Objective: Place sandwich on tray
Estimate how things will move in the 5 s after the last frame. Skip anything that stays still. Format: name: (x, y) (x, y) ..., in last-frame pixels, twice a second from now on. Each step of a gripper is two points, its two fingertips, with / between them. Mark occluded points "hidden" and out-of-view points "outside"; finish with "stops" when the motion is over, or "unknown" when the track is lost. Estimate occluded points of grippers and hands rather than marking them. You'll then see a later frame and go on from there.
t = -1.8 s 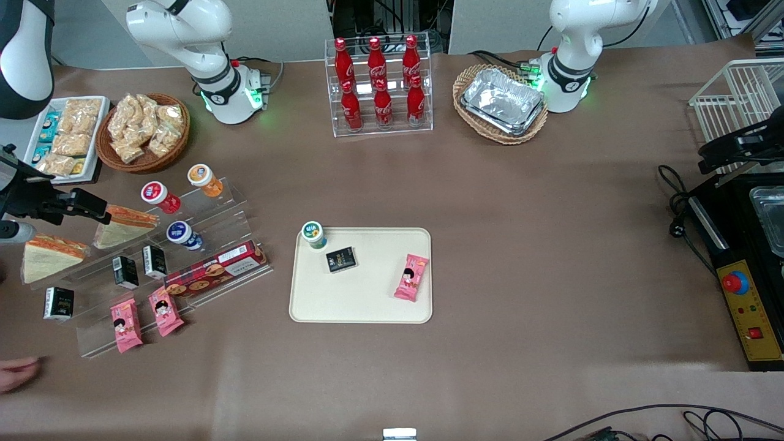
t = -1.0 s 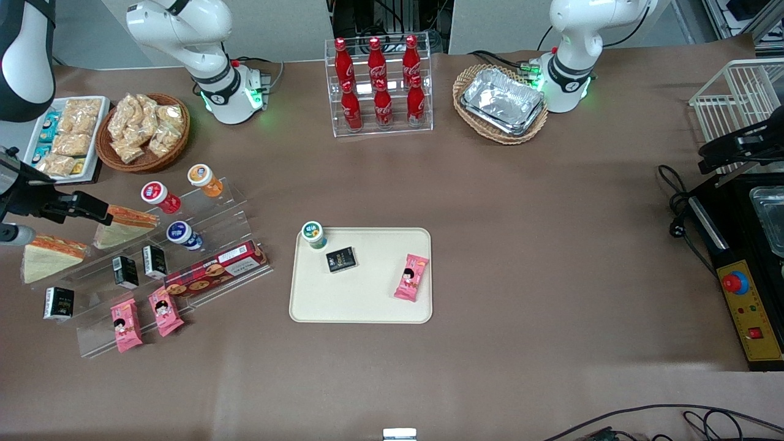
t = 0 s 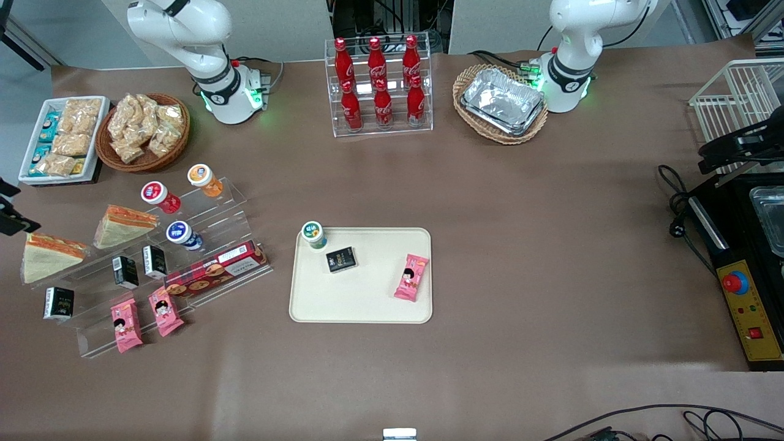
wrapped triangular sandwich: (51, 255) (51, 255) (51, 255) (51, 255) (51, 255) (51, 255) (50, 254) (46, 250) (58, 232) (121, 226) (221, 227)
gripper: (19, 196)/(37, 228) (8, 188)/(10, 227) (17, 203)/(12, 242) (34, 216)/(25, 252) (44, 223)/(33, 258) (51, 229)/(40, 263) (52, 244)/(47, 263) (47, 245)/(46, 253) (43, 221)/(42, 230) (119, 220)/(118, 229) (220, 221)/(219, 231)

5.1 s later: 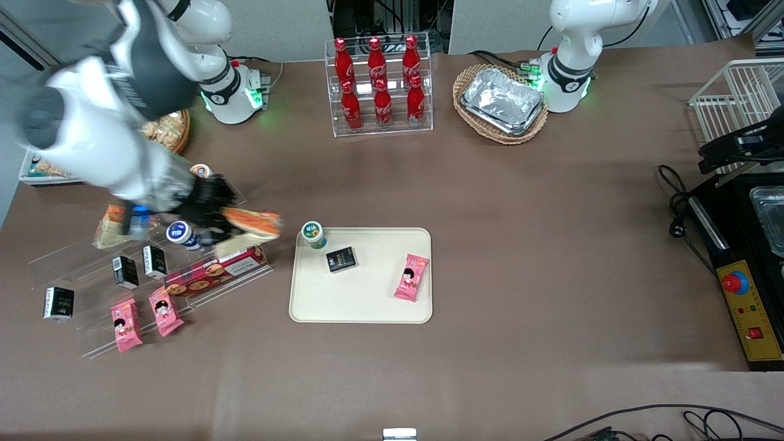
wrapped triangular sandwich: (246, 229) (319, 245) (346, 272) (349, 296) (351, 307) stops
gripper: (246, 223)/(245, 233) (321, 240)/(320, 249) (345, 267)/(344, 276) (348, 297)/(346, 306) (354, 303)/(352, 312) (356, 302)/(353, 313) (357, 291)/(349, 322) (349, 289)/(343, 323) (280, 266)/(290, 304) (162, 261)/(197, 282) (82, 253)/(125, 255)

